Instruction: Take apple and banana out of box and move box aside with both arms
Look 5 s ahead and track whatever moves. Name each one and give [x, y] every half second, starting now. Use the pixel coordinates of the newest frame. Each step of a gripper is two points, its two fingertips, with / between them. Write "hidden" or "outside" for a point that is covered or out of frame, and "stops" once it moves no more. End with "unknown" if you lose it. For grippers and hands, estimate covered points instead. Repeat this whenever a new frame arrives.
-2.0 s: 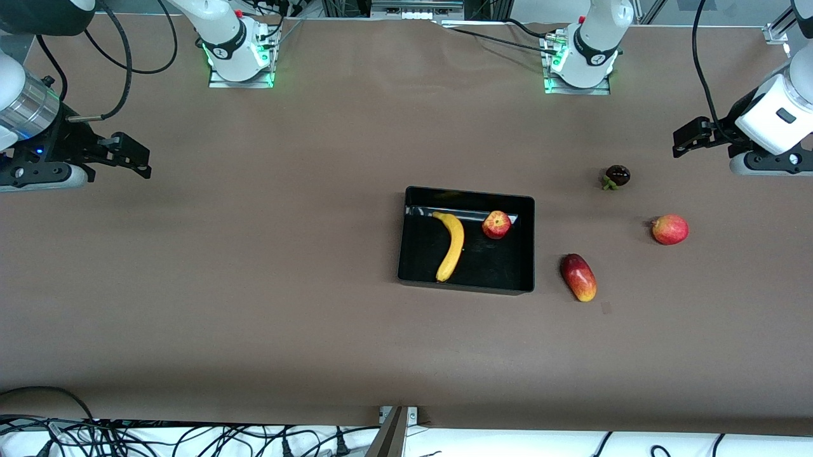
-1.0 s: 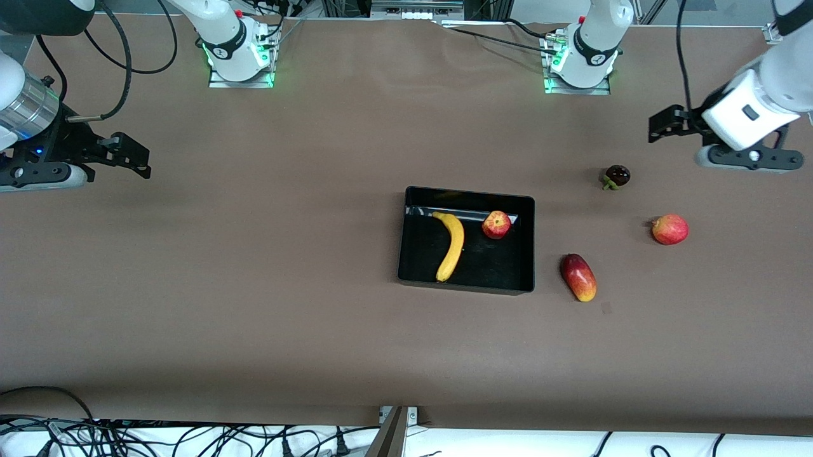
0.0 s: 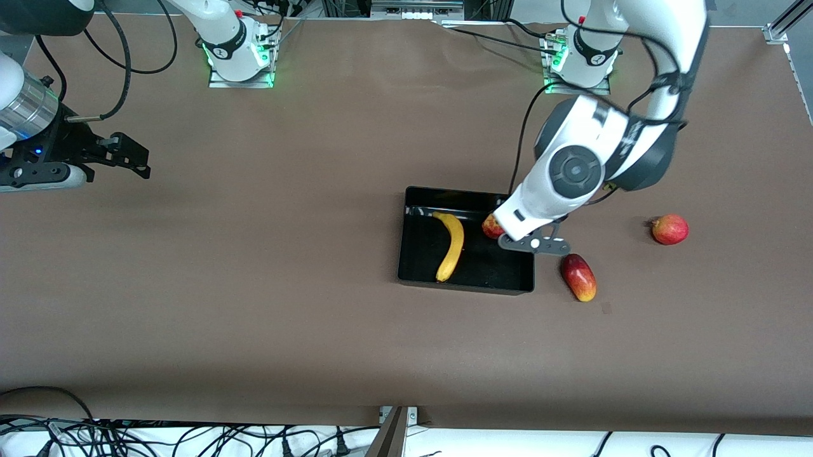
robot's left gripper: [500, 213]/[540, 218] [486, 221]/[522, 227] [485, 225]/[521, 230] [492, 228]/[528, 235] [497, 228]/[532, 236] [485, 220]/[520, 230] [485, 217]/[519, 226] [482, 217]/[515, 227] [482, 219]/[515, 229] [479, 225]/[511, 236] [482, 213]/[508, 222]

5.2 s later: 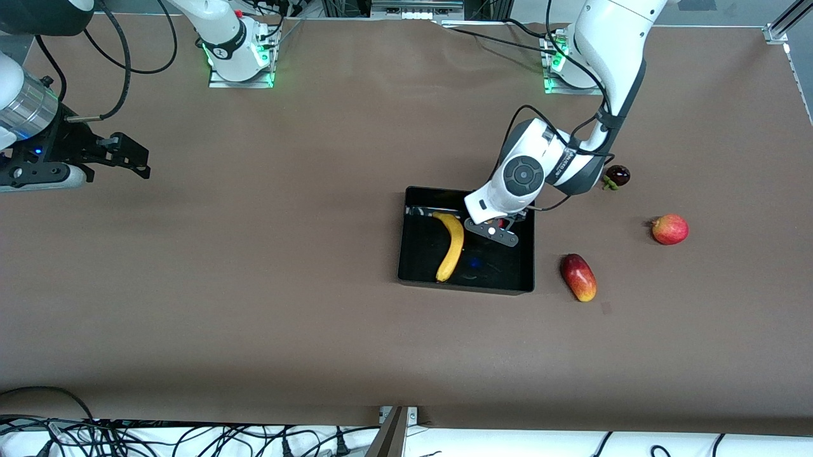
red-yellow apple: [497, 225] [501, 225] [537, 229] [580, 230] [592, 223] stops
robot's left gripper: [482, 209]/[502, 216] [484, 213]/[504, 221] [514, 219]/[538, 225] [581, 218]/[601, 228] [587, 212]/[604, 222] [585, 208]/[614, 226] [541, 213]/[577, 227] [455, 239]/[489, 246] [432, 241]/[464, 246] [431, 243]/[462, 247] [440, 246]/[452, 247]

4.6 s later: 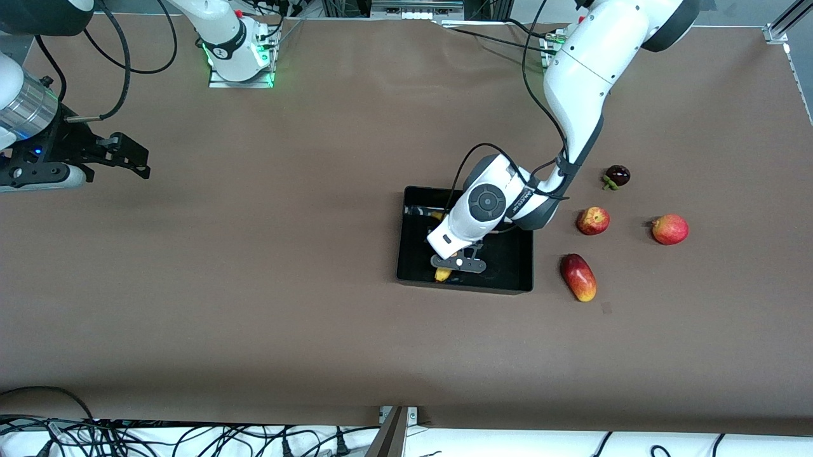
yellow banana: [450, 245] [452, 246] [457, 247] [506, 242] [602, 262] [628, 268] stops
robot's left gripper: [432, 243]/[460, 246] [441, 246]/[453, 248] [454, 247]/[467, 248] [501, 236]/[515, 238] [596, 263]/[609, 270] [624, 275]/[636, 283] [629, 274]/[640, 282] [625, 270]/[648, 285] [637, 247]/[671, 269] [665, 202]/[707, 223] [668, 167]/[719, 177]
robot's right gripper: [94, 177]/[145, 174] [94, 177]/[145, 174] [94, 177]/[145, 174] [94, 177]/[145, 174] [94, 177]/[145, 174] [94, 177]/[145, 174] [101, 183]/[151, 180] [102, 189]/[153, 185] [158, 180]/[206, 169] [242, 188]/[285, 179] [335, 212]/[373, 209]

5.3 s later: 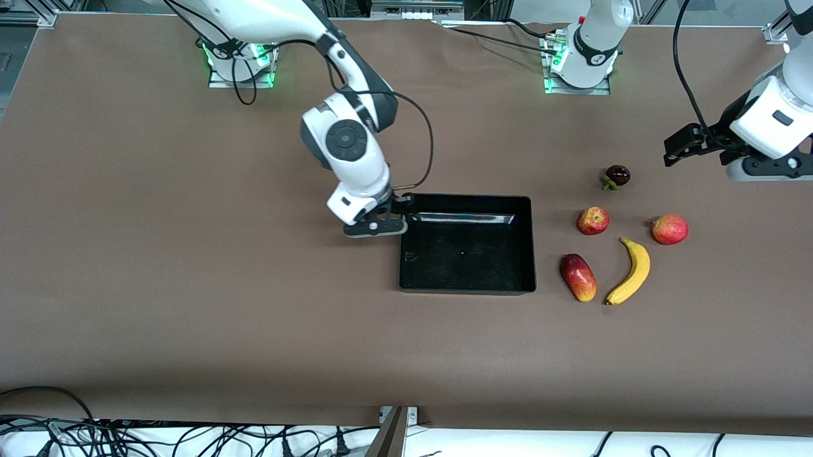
black box: [466, 244] [466, 244] [465, 244] [463, 241] [379, 269] [287, 261] [234, 247] [226, 241] stops
robot's right gripper: [370, 219]/[405, 216] [383, 227]/[415, 224] [395, 232]/[402, 231] [395, 233]/[397, 233] [306, 256]/[308, 256] [205, 249]/[207, 249] [167, 236]/[169, 236] [169, 228]/[171, 228] [166, 227]/[176, 227] [144, 232]/[176, 229] [118, 217]/[158, 212]

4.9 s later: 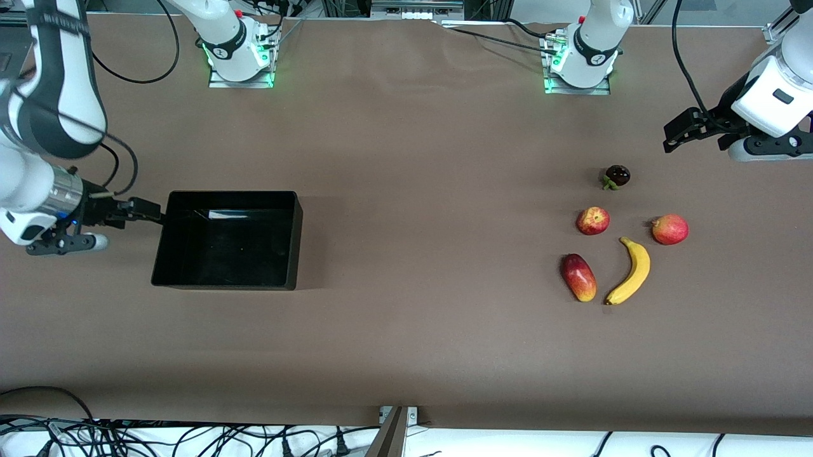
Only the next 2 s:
robot's right gripper: [124, 222]/[162, 218] [93, 195]/[139, 187] stops

